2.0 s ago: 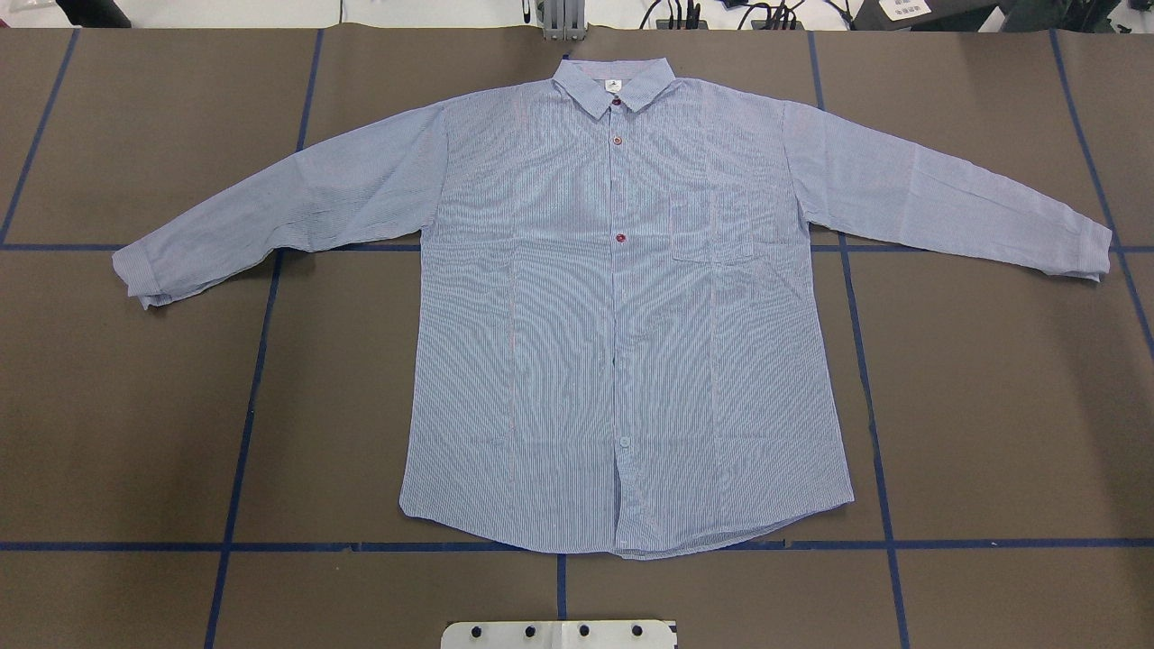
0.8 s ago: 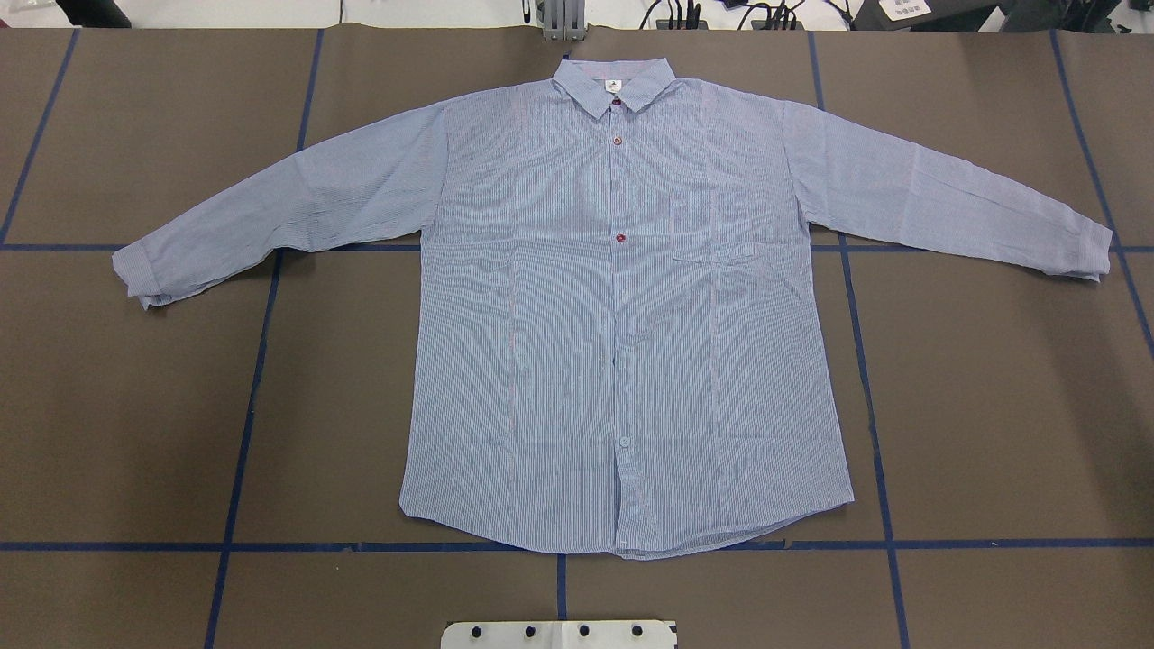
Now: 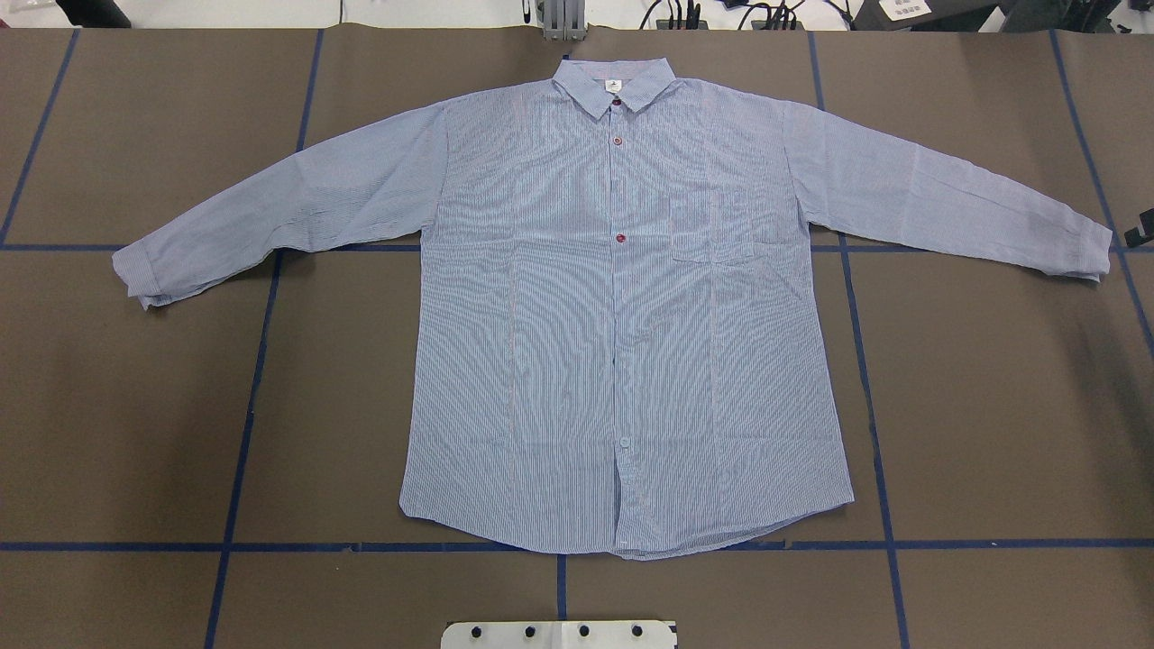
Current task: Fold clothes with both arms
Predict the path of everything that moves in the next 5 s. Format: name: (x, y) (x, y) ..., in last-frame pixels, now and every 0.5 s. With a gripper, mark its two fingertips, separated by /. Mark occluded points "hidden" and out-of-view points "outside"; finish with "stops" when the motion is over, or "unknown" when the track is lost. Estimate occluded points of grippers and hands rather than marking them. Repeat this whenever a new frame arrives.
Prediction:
robot's right gripper: (1131, 240)/outside (1081, 243)/(1140, 239) (1059, 249)/(1117, 245) (1063, 260)/(1122, 256) (1066, 265)/(1125, 262) (1071, 270)/(1120, 268) (1073, 271)/(1118, 269) (1071, 265)/(1107, 263) (1080, 260)/(1092, 260) (1080, 228)/(1081, 228) (1040, 163)/(1041, 163)

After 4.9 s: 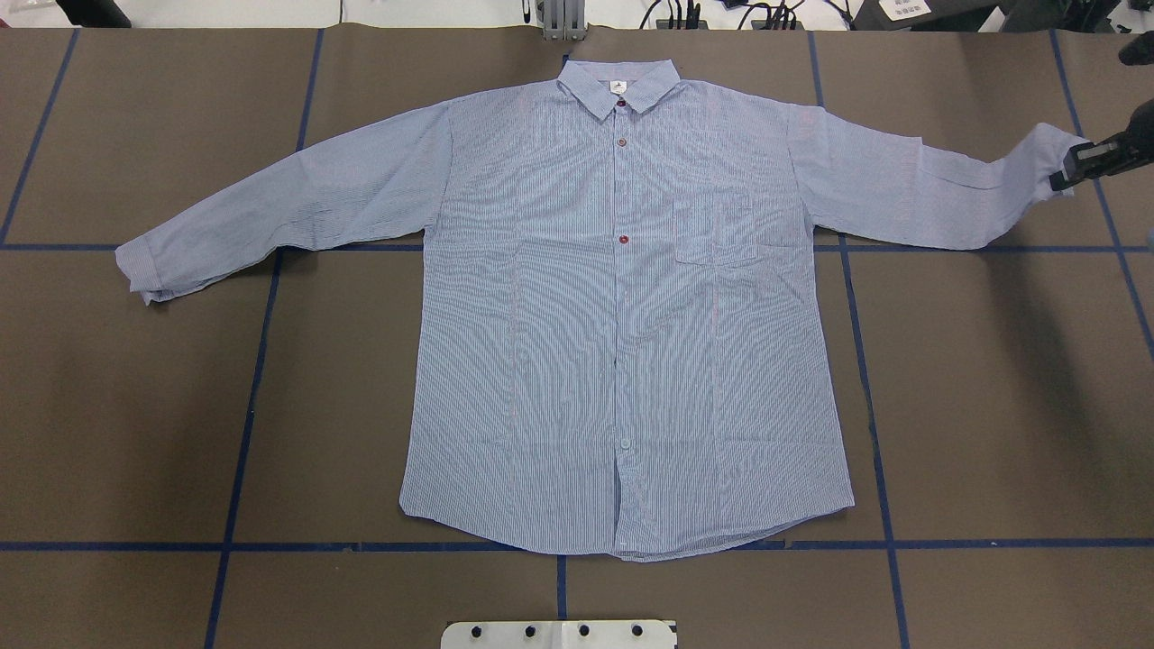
blue striped shirt: (624, 299) (606, 299) (591, 303) stops
robot's right gripper: (1052, 178)/(1054, 178) (912, 78)/(913, 78) (738, 37)/(740, 37) (661, 46)/(663, 46) (615, 86)/(617, 86) (551, 146)/(553, 145) (542, 176)/(544, 175) (513, 189)/(546, 169) (498, 188)/(554, 162) (532, 167)/(590, 163) (548, 175)/(605, 177)

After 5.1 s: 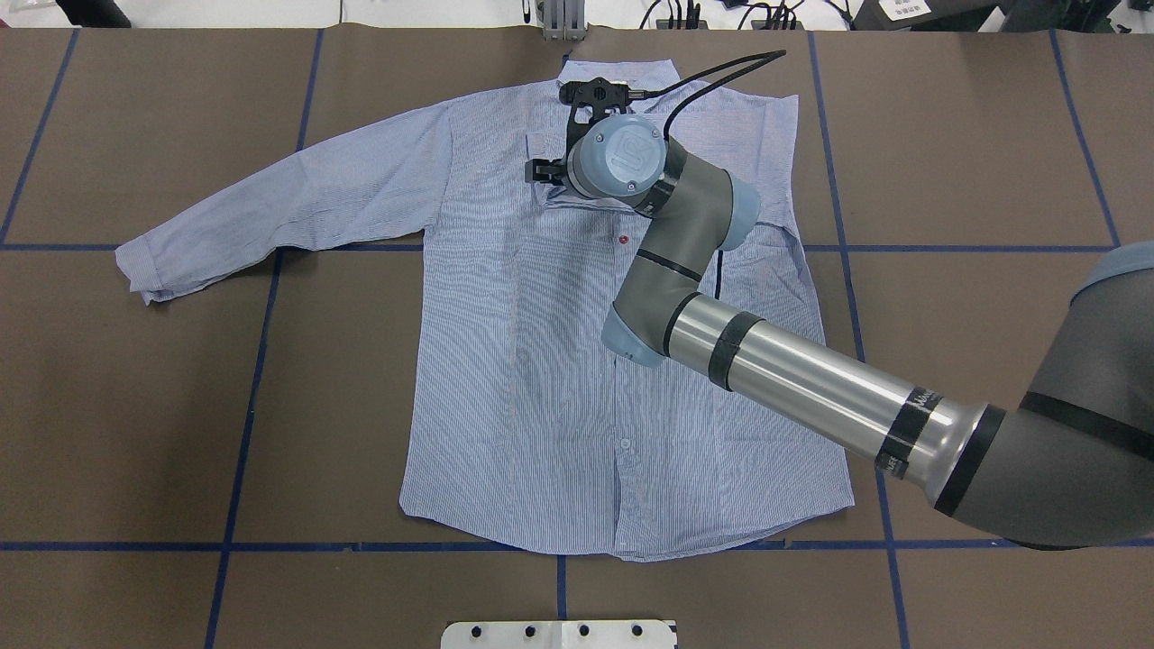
robot's left gripper: outside outside outside outside outside outside outside outside (33, 261)/(97, 238) (75, 288)/(137, 266) (101, 283)/(160, 263)
robot's right gripper: (546, 175)/(603, 177) (536, 181)/(592, 182) (516, 180)/(574, 180) (499, 169)/(558, 169) (459, 176)/(519, 175) (427, 179)/(490, 179) (439, 156)/(509, 156) (542, 142)/(614, 137) (664, 127)/(738, 118) (782, 125)/(859, 115) (845, 136)/(921, 126)

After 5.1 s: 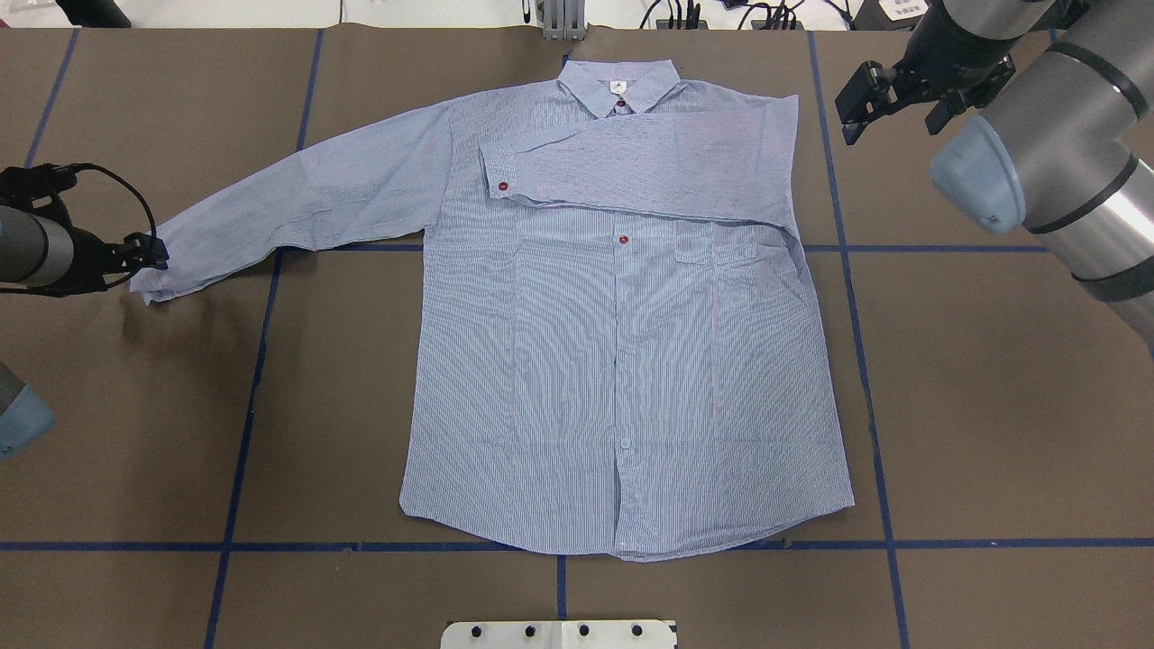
blue striped shirt: (586, 310) (586, 310) (586, 310) (586, 310) (588, 310) (591, 308) (600, 311) (610, 314) (619, 317) stops
robot's left gripper: (103, 283)/(162, 264) (117, 286)/(164, 271) (127, 284)/(160, 274) (148, 277)/(149, 276) (150, 242)/(151, 241) (159, 138)/(160, 137) (240, 64)/(242, 63) (395, 12)/(396, 11) (518, 25)/(519, 24) (552, 67)/(553, 66) (603, 143)/(604, 143)
robot's right gripper: (848, 138)/(925, 128) (859, 147)/(935, 137) (874, 165)/(951, 155) (897, 202)/(973, 192) (912, 256)/(989, 248) (921, 307)/(996, 303) (929, 337)/(1003, 333) (918, 347)/(990, 348) (918, 353)/(988, 355) stops

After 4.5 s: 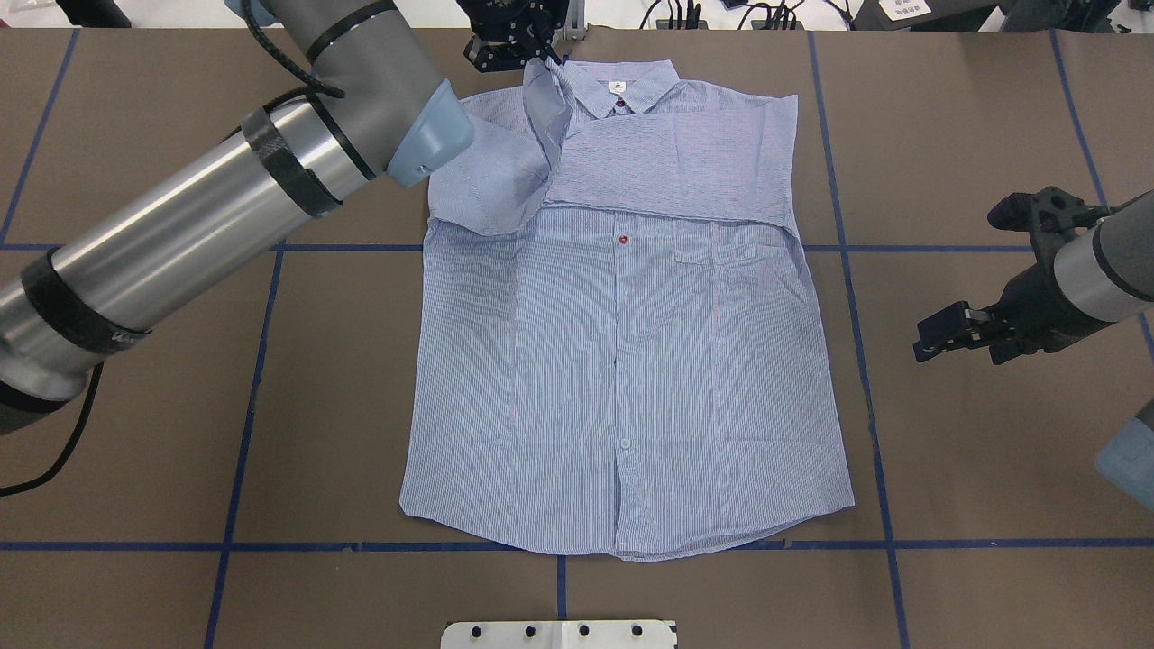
robot's left gripper: (552, 67)/(553, 66) (603, 144)/(604, 143) (618, 175)/(620, 174) (644, 162)/(645, 161) (669, 185)/(670, 186) (655, 219)/(656, 219) (680, 246)/(681, 246) (703, 254)/(738, 273) (697, 241)/(760, 273) (629, 234)/(691, 264) (476, 259)/(536, 287)
robot's right gripper: (919, 354)/(989, 356) (917, 355)/(988, 357) (917, 356)/(988, 358) (915, 355)/(985, 357) (914, 353)/(984, 355) (912, 353)/(982, 355) (912, 352)/(982, 354) (912, 352)/(982, 354) (910, 352)/(980, 353) (864, 364)/(931, 367) (809, 403)/(876, 405)

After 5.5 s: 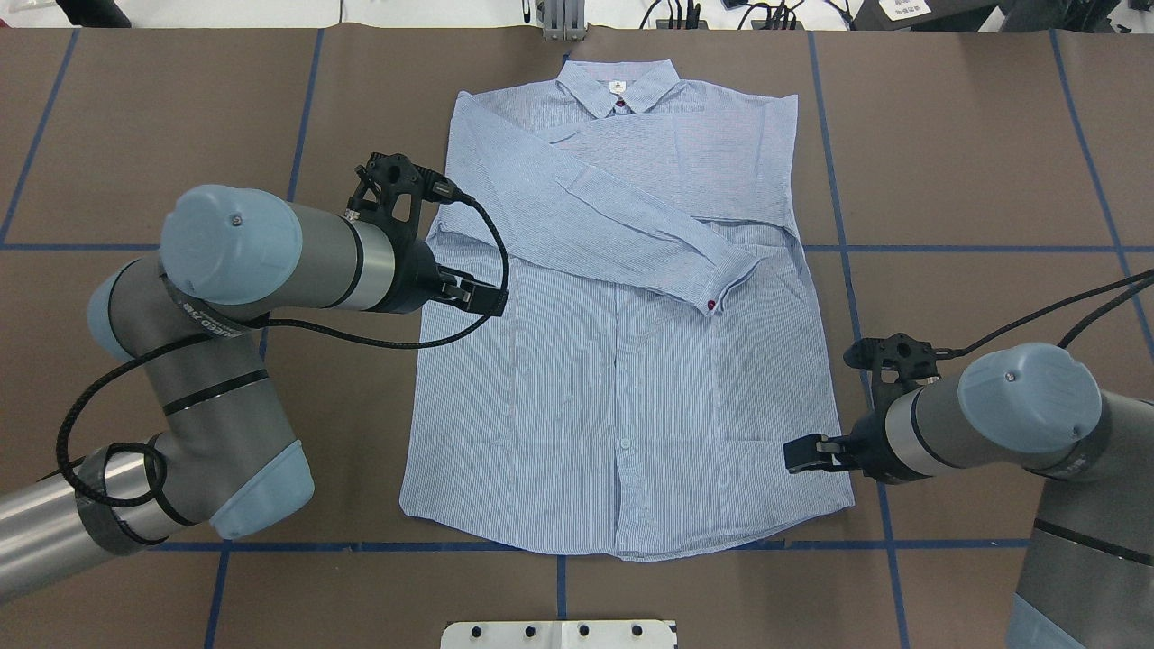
robot's left gripper: (441, 272)/(503, 297) (441, 275)/(503, 299) (441, 276)/(502, 300) (440, 276)/(502, 299) (439, 276)/(500, 300) (436, 278)/(497, 301) (413, 290)/(476, 312) (364, 369)/(433, 382) (378, 466)/(448, 461) (389, 493)/(451, 481) (393, 495)/(443, 484)
robot's right gripper: (793, 463)/(861, 465) (812, 490)/(879, 493) (821, 495)/(876, 497) (825, 501)/(873, 504) (831, 506)/(860, 508) (839, 506)/(842, 506) (833, 501)/(834, 501) (823, 492)/(824, 492) (817, 488)/(819, 488) stops

